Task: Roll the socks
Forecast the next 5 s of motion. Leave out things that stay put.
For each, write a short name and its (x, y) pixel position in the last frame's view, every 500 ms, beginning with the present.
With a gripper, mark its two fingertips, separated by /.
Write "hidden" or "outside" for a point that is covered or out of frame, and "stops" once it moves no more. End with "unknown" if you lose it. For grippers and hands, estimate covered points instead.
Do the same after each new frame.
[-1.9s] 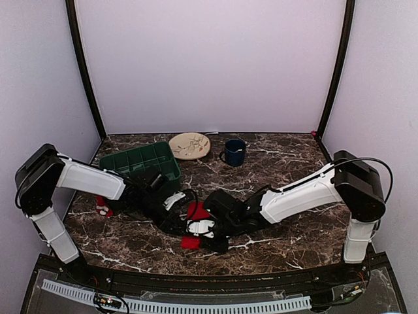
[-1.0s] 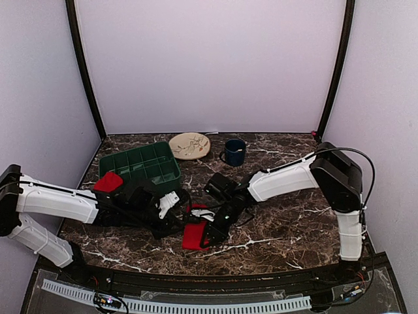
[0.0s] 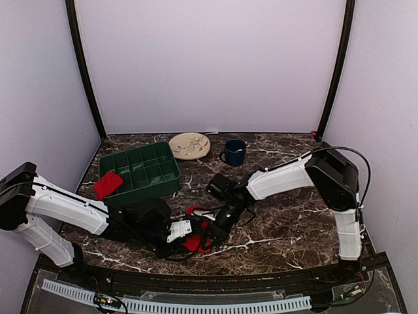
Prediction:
robot's left gripper: (186, 241)/(188, 251) (190, 242)/(191, 250) (192, 247)/(192, 253) (193, 247)/(194, 251) (197, 244)/(197, 248) (191, 239)/(194, 251) (192, 243)/(194, 256) (196, 245)/(197, 254) (197, 248)/(197, 250) stops
robot's right gripper: (204, 248)/(204, 248) (204, 249)/(204, 248) (204, 249)/(204, 249) (205, 249)/(205, 249) (206, 249)/(207, 249) (206, 249)/(207, 249) (206, 249)/(207, 249) (206, 249)/(207, 249) (206, 249)/(207, 249) (208, 248)/(210, 245) (214, 237)/(217, 234)

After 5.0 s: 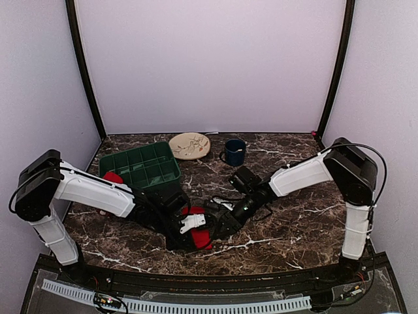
robot's left gripper: (194, 246)/(194, 248) (193, 248)/(194, 249) (191, 249)/(191, 250) (192, 248)/(192, 249) (190, 249)/(190, 249) (189, 250)/(189, 250) (188, 249)/(189, 250) (186, 242)/(187, 243) (181, 234)/(184, 236) (177, 227)/(180, 229) (176, 219)/(178, 223)
robot's right gripper: (215, 237)/(218, 234) (225, 230)/(230, 225) (218, 240)/(221, 231) (206, 247)/(209, 235) (202, 251)/(203, 240) (200, 252)/(201, 243) (199, 249)/(199, 246) (199, 248)/(200, 246) (201, 246)/(201, 244) (205, 246)/(205, 245) (205, 246)/(205, 245)

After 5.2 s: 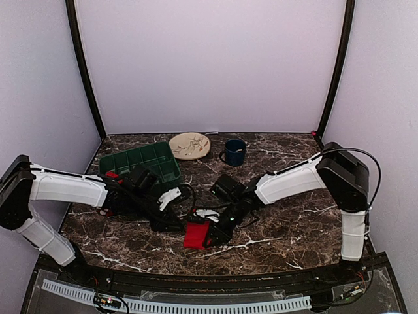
robot's left gripper: (181, 224)/(183, 229) (187, 232)/(188, 239) (191, 235)/(191, 243) (193, 241)/(194, 249) (195, 241)/(195, 249) (196, 244)/(196, 247) (198, 246)/(198, 248) (200, 250)/(201, 251) (196, 244)/(197, 246) (197, 243)/(197, 244) (194, 248)/(195, 249)
robot's right gripper: (205, 246)/(205, 245) (207, 248)/(207, 247) (207, 248)/(208, 247) (208, 248)/(208, 248) (209, 249)/(209, 249) (210, 249)/(210, 249) (211, 249)/(212, 247) (215, 239)/(217, 237) (222, 235)/(225, 233) (224, 230)/(228, 225) (218, 242)/(220, 232)

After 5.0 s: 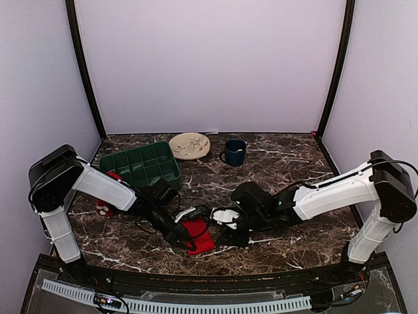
robot's left gripper: (194, 248)/(195, 249) (194, 250)/(195, 251) (194, 251)/(194, 252) (193, 253)/(193, 253) (191, 251)/(193, 253) (186, 232)/(190, 235) (179, 224)/(183, 229) (185, 232)/(188, 239) (187, 238)/(190, 246) (189, 243)/(192, 251) (190, 243)/(192, 252)
robot's right gripper: (218, 242)/(220, 232) (208, 248)/(210, 235) (207, 254)/(208, 241) (206, 254)/(206, 245) (205, 253)/(205, 251) (205, 251)/(205, 250) (206, 248)/(206, 247) (207, 248)/(207, 247) (207, 250)/(207, 250) stops

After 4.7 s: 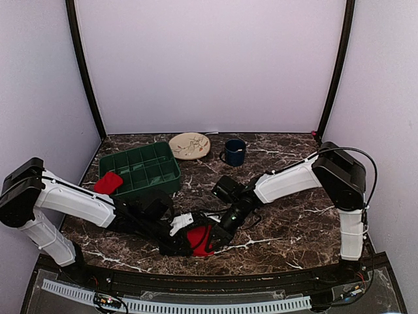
robot's left gripper: (190, 245)/(192, 253) (190, 244)/(192, 253) (193, 247)/(194, 256) (194, 251)/(195, 253) (192, 248)/(192, 250) (193, 252)/(194, 253) (192, 255)/(193, 256) stops
robot's right gripper: (207, 250)/(207, 250) (207, 251)/(207, 251) (207, 251)/(208, 251) (207, 250)/(208, 249) (209, 247)/(211, 245) (214, 243)/(217, 240) (220, 243)/(223, 236) (214, 257)/(216, 245) (206, 259)/(208, 244) (205, 261)/(207, 249) (206, 259)/(207, 255)

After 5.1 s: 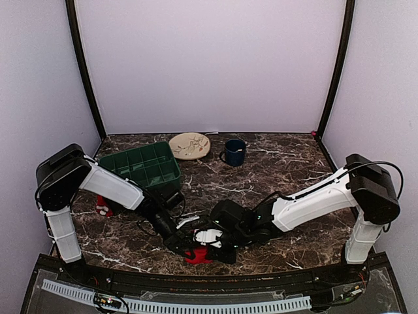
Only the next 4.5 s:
plain red sock: (200, 247) (203, 246) (205, 245) (209, 243) (213, 243) (216, 245) stops
robot's left gripper: (192, 256)/(193, 257) (191, 246)/(193, 249) (187, 238)/(190, 241) (185, 230)/(188, 236) (192, 238)/(193, 248) (202, 242)/(201, 254) (205, 248)/(203, 260) (208, 249)/(205, 260) (210, 253)/(209, 256) (208, 251)/(208, 254)
robot's right gripper: (206, 258)/(207, 256) (206, 258)/(206, 256) (209, 255)/(209, 254) (213, 255)/(214, 254) (218, 255)/(218, 254) (219, 256)/(220, 256) (219, 257)/(220, 256) (220, 257)/(220, 257) (220, 258)/(222, 258) (224, 250)/(227, 249)

